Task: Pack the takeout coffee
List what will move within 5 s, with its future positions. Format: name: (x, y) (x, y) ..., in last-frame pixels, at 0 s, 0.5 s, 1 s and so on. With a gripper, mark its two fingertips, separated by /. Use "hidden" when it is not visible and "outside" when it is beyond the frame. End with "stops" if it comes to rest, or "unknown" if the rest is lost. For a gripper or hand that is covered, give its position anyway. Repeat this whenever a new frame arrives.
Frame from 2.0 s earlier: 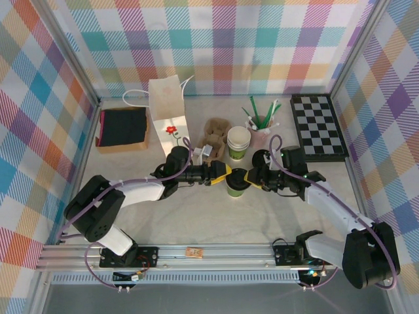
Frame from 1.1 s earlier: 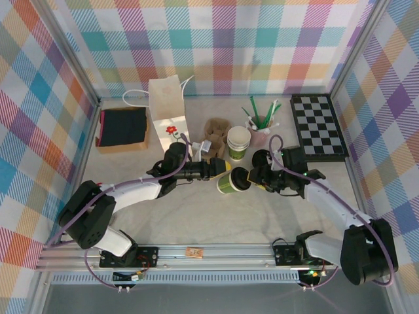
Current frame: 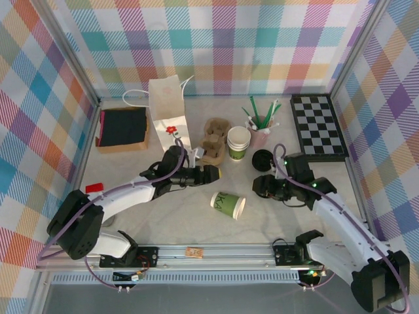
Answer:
green paper cup: (228, 205) (219, 218) (208, 221) (207, 221) (208, 220) (210, 219) (212, 223) (213, 226) (216, 219) (222, 199) (240, 190)
robot's left gripper: (211, 178)/(221, 175) (205, 194)/(212, 191) (202, 204)/(209, 202) (185, 194)/(195, 191) (191, 211)/(197, 209) (203, 205)/(206, 203) (192, 194)/(199, 191) (183, 221)/(190, 218) (195, 220)/(200, 218) (199, 214)/(204, 212) (187, 201)/(191, 198)
robot's right gripper: (252, 188)/(260, 191) (236, 217)/(244, 219) (220, 215)/(228, 218) (215, 211)/(223, 214) (207, 210)/(214, 213) (204, 201)/(211, 203) (221, 197)/(231, 199) (219, 214)/(229, 215) (219, 219)/(222, 219) (221, 208)/(221, 208) (235, 184)/(235, 184)

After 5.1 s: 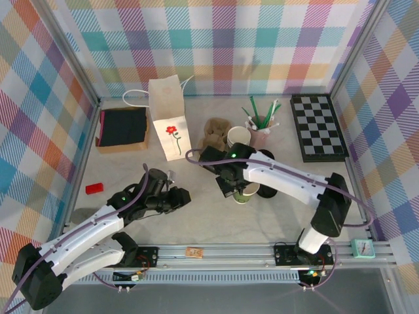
green paper cup: (245, 190) (242, 193) (238, 192) stops
black plastic cup lid: (266, 188) (266, 188) (266, 188) (266, 188) (266, 188) (267, 188) (268, 188) (269, 187) (273, 187) (265, 162) (243, 154)
robot's left gripper: (186, 200)/(191, 198) (183, 199)/(188, 197) (182, 199)/(186, 197) (180, 194)/(185, 192) (180, 194)/(185, 192) (180, 194)/(184, 192) (179, 193)/(183, 191) (178, 193)/(182, 191) (178, 193)/(182, 191) (179, 192)/(184, 190) (183, 186)/(187, 184)
robot's right gripper: (236, 186)/(236, 186) (231, 190)/(232, 189) (222, 193)/(229, 189) (260, 167)/(270, 165) (264, 193)/(270, 192) (256, 191)/(263, 191) (256, 192)/(262, 191) (258, 191)/(262, 190) (260, 190)/(262, 190) (264, 161)/(265, 161) (243, 151)/(243, 151)

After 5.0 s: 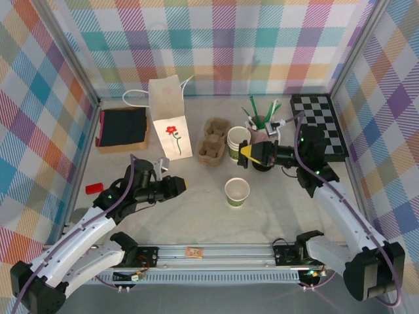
black plastic cup lid: (243, 154) (242, 158) (240, 152) (237, 139) (235, 129) (233, 132) (232, 136) (230, 143) (234, 149) (242, 159) (244, 175)
robot's left gripper: (183, 186)/(187, 184) (191, 174)/(194, 172) (209, 162)/(213, 159) (227, 129)/(222, 126) (232, 128)/(224, 127) (231, 126)/(225, 125) (229, 124)/(224, 123) (233, 130)/(229, 129) (235, 137)/(230, 134) (218, 135)/(215, 132) (213, 143)/(213, 141)
robot's right gripper: (243, 151)/(243, 151) (245, 147)/(245, 147) (247, 154)/(247, 154) (252, 128)/(252, 128) (242, 130)/(241, 129) (239, 128)/(238, 127) (241, 129)/(238, 128) (237, 138)/(236, 138) (242, 144)/(241, 144) (247, 153)/(246, 153) (246, 172)/(246, 173)

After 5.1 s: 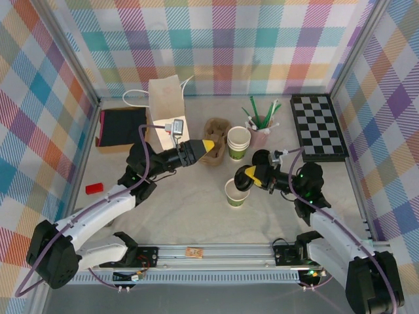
black plastic cup lid: (244, 178) (242, 183) (242, 186) (241, 187) (238, 187) stops
robot's left gripper: (212, 144)/(213, 143) (212, 145)/(213, 144) (212, 147)/(214, 146) (212, 147)/(214, 146) (212, 147)/(214, 146) (211, 152)/(216, 151) (209, 165)/(217, 163) (190, 171)/(198, 166) (184, 170)/(192, 165) stops
robot's right gripper: (246, 172)/(246, 173) (243, 175)/(243, 177) (243, 180)/(243, 181) (244, 184)/(244, 187) (243, 181)/(244, 183) (244, 183)/(245, 186) (242, 171)/(248, 172) (226, 184)/(236, 182) (220, 184)/(230, 181) (221, 188)/(231, 185) (223, 187)/(227, 186)

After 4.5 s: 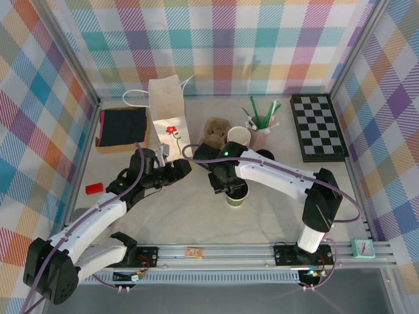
black plastic cup lid: (236, 187) (237, 185) (234, 181) (242, 135) (230, 115) (227, 111) (226, 115) (230, 120) (233, 126) (235, 147) (236, 164)
robot's left gripper: (183, 171)/(191, 166) (183, 170)/(191, 165) (182, 168)/(191, 164) (201, 132)/(199, 129) (218, 123)/(210, 123) (223, 121)/(214, 121) (221, 120)/(216, 119) (220, 119)/(216, 119) (226, 123)/(222, 122) (227, 142)/(224, 140) (208, 147)/(212, 145)
robot's right gripper: (221, 188)/(231, 185) (223, 187)/(227, 186) (222, 181)/(224, 181) (240, 134)/(241, 134) (235, 114)/(234, 114) (235, 110)/(233, 110) (236, 115)/(235, 115) (241, 127)/(240, 128) (244, 134)/(244, 134) (246, 152)/(246, 153) (247, 167)/(247, 167)

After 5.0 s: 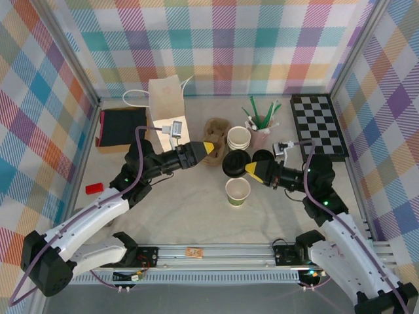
black plastic cup lid: (236, 164) (238, 173) (240, 182) (240, 187) stops
robot's left gripper: (208, 147)/(212, 145) (204, 150)/(210, 148) (204, 152)/(210, 150) (204, 153)/(210, 151) (204, 153)/(210, 151) (204, 153)/(210, 151) (204, 153)/(210, 151) (204, 153)/(210, 151) (203, 153)/(210, 152) (203, 154)/(210, 153) (210, 170)/(222, 170)
robot's right gripper: (247, 167)/(247, 168) (247, 181)/(247, 182) (248, 188)/(248, 189) (249, 189)/(249, 190) (250, 192)/(250, 194) (250, 195)/(251, 196) (250, 195)/(252, 197) (250, 193)/(251, 195) (249, 193)/(252, 196) (249, 191)/(252, 194) (250, 186)/(255, 190)

